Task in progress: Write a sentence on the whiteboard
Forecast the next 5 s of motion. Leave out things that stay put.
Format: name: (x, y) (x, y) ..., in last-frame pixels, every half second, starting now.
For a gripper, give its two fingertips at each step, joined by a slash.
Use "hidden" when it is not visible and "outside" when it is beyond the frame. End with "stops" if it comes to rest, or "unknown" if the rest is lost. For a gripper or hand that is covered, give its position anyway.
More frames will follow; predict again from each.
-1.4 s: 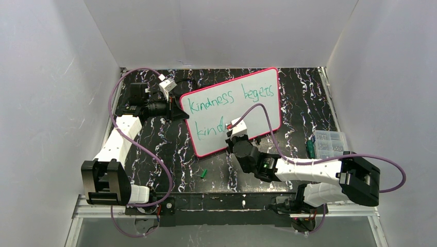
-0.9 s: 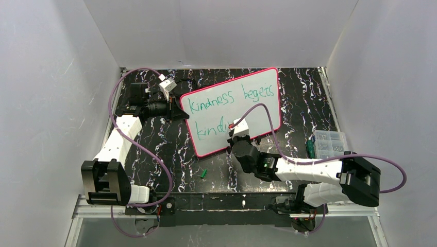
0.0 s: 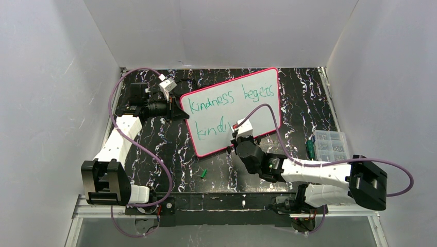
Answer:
white marker pen: (234, 133) (235, 131) (237, 129) (238, 128) (238, 128) (238, 129) (241, 131) (242, 128) stops
robot's right gripper: (236, 134)/(237, 134) (237, 129)/(238, 129) (239, 128)/(240, 128) (240, 126)/(241, 126) (238, 127)/(239, 126) (237, 132)/(238, 132) (243, 133)/(244, 133) (246, 124)/(247, 124) (243, 125)/(244, 125) (245, 129)/(246, 128) (246, 131)/(247, 131)

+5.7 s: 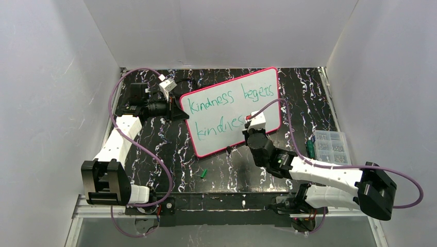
white marker pen: (247, 126) (246, 126) (245, 125) (246, 125) (249, 125) (251, 126) (253, 125) (255, 124) (259, 122) (257, 123) (256, 128)
robot's left gripper: (188, 115)/(189, 116) (188, 115)/(189, 116) (188, 115)/(189, 116) (188, 115)/(189, 116) (188, 115)/(189, 116) (188, 115)/(189, 116) (188, 115)/(189, 116) (188, 115)/(189, 116) (186, 114)/(188, 116) (172, 116)/(185, 123) (167, 123)/(182, 125)
robot's right gripper: (249, 125)/(250, 125) (250, 122)/(251, 121) (248, 123)/(249, 123) (250, 127)/(251, 127) (250, 131)/(251, 130) (252, 127)/(253, 127) (257, 127)/(258, 127) (256, 126)/(257, 126) (263, 123)/(264, 123) (259, 124)/(260, 124) (259, 128)/(260, 127)

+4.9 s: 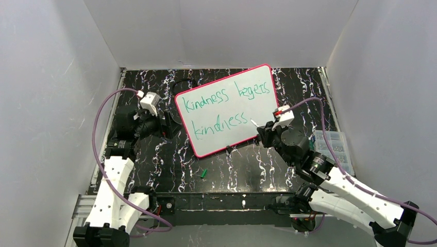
white marker pen: (257, 126) (251, 138) (248, 145) (247, 147) (246, 146) (245, 148) (233, 162) (228, 168) stops
green marker cap: (203, 174) (203, 174) hidden hidden hidden hidden (215, 173) stops
robot's left gripper: (168, 122)/(182, 125) (176, 142)/(189, 143) (191, 165)/(203, 168) (197, 174)/(206, 177) (200, 175)/(206, 178) (204, 174)/(205, 175) (210, 172)/(211, 173) (215, 177)/(216, 178) stops
robot's right gripper: (259, 127)/(260, 127) (253, 138)/(254, 138) (250, 146)/(251, 146) (249, 147)/(250, 147) (248, 146)/(249, 146) (247, 148)/(248, 148) (235, 160)/(235, 160) (230, 165)/(231, 165) stops

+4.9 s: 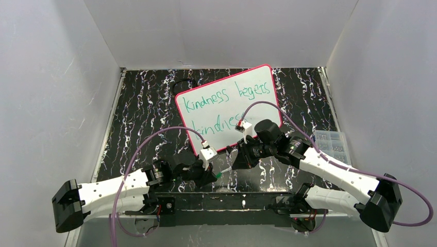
green marker cap: (218, 175) (218, 177) (217, 180) (220, 180) (226, 178) (227, 177) (226, 179) (225, 181) (226, 180) (229, 177) (231, 176)
robot's left gripper: (216, 178)/(217, 179) (216, 178)/(217, 179) (215, 182)/(216, 183) (219, 180)/(220, 182) (226, 178)/(226, 179) (227, 177)/(228, 179) (225, 179)/(226, 181) (224, 181)/(225, 182) (225, 180)/(226, 181) (228, 177)/(229, 178) (230, 174)/(231, 176)

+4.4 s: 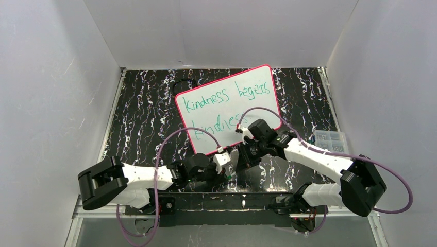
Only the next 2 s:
white marker pen: (234, 172) (234, 170) (233, 168) (232, 166) (245, 161)
green marker cap: (229, 177) (231, 176) (233, 175) (234, 174) (239, 165)
robot's left gripper: (227, 177)/(228, 178) (230, 176)/(231, 177) (229, 160)/(232, 165) (211, 156)/(217, 161) (184, 139)/(199, 144)
robot's right gripper: (237, 171)/(237, 171) (236, 170)/(237, 169) (238, 168)/(238, 167) (237, 168)/(238, 168) (246, 158)/(249, 158)

